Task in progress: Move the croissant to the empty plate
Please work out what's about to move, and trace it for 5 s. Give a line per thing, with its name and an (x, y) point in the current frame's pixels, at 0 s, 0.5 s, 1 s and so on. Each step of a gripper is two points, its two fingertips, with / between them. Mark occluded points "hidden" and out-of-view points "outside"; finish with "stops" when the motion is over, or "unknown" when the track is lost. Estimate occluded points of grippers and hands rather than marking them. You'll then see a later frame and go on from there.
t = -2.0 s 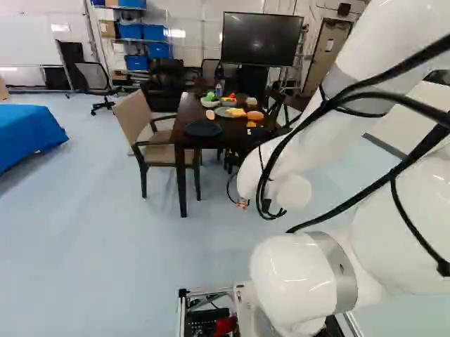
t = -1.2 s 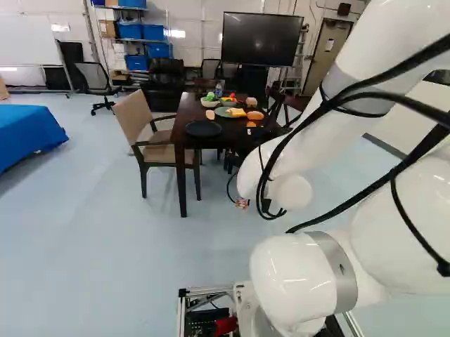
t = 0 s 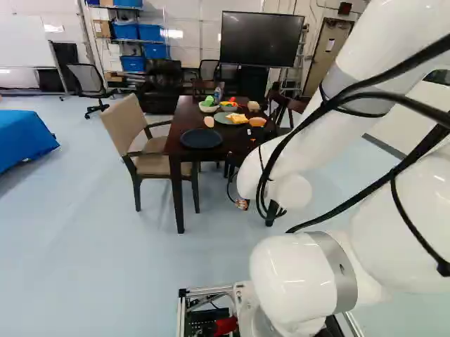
golden croissant: (254, 135) (258, 144) hidden hidden hidden hidden (265, 159) stops
robot's right gripper: (232, 155)/(263, 154) (232, 155)/(263, 154) (232, 155)/(263, 154) (232, 155)/(263, 154) (234, 150)/(264, 150) (239, 145)/(268, 146) (244, 143)/(272, 145) (247, 143)/(275, 145) (251, 144)/(279, 147) (254, 145)/(283, 148) (257, 145)/(286, 150)

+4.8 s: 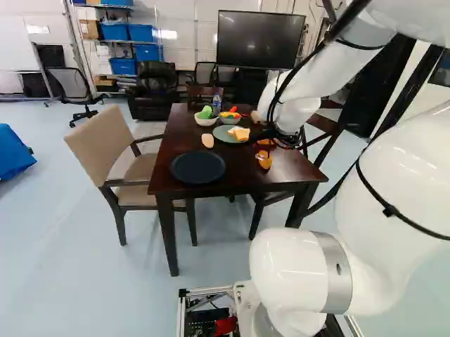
robot's right gripper: (256, 145)/(285, 149) (259, 146)/(288, 152) (260, 148)/(288, 155) (254, 150)/(282, 157) (254, 149)/(281, 155) (253, 152)/(279, 158) (253, 152)/(279, 158) (253, 153)/(279, 159) (254, 154)/(276, 159) (255, 156)/(275, 160) (256, 158)/(275, 162)

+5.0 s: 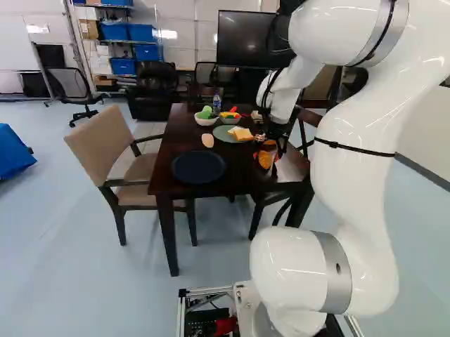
golden croissant: (265, 159) (265, 159) (265, 159) (265, 159) (266, 158) (260, 152) (253, 146) (246, 140) (236, 137) (223, 136) (212, 139)
robot's right gripper: (256, 158)/(275, 162) (257, 160)/(274, 163) (258, 161)/(273, 164) (259, 161)/(272, 164) (259, 158)/(273, 161) (258, 151)/(271, 154) (249, 146)/(263, 148) (239, 141)/(254, 143) (228, 138)/(242, 138) (216, 137)/(230, 138) (203, 140)/(218, 140)

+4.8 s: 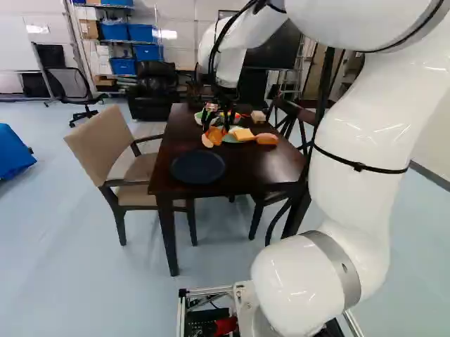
golden croissant: (215, 136) (208, 142) (201, 148) (194, 155) (193, 158) (193, 162) stops
robot's right gripper: (208, 138)/(223, 138) (200, 145)/(215, 145) (196, 151)/(210, 150) (188, 157)/(202, 156) (187, 164)/(201, 162) (180, 162)/(208, 159) (179, 162)/(208, 159) (181, 156)/(210, 153) (184, 150)/(214, 148) (189, 142)/(219, 140) (194, 136)/(224, 132)

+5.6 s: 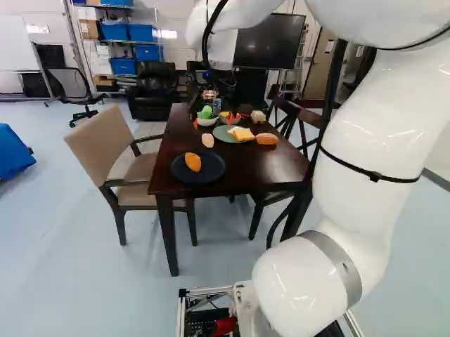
golden croissant: (193, 162) (193, 162) (193, 159) (197, 152) (200, 146) (203, 140) (204, 138) stops

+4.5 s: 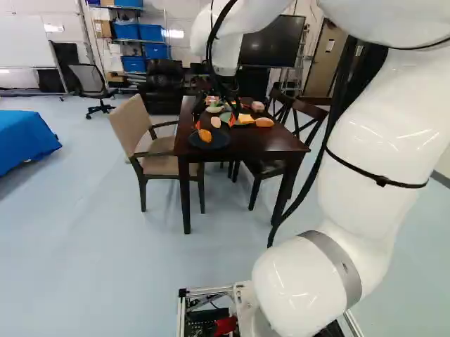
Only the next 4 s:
robot's right gripper: (200, 130)/(231, 127) (202, 133)/(232, 131) (206, 137)/(235, 135) (211, 142)/(239, 140) (218, 146)/(245, 144) (223, 149)/(252, 148) (227, 152)/(257, 151) (230, 154)/(260, 153) (232, 155)/(262, 154)

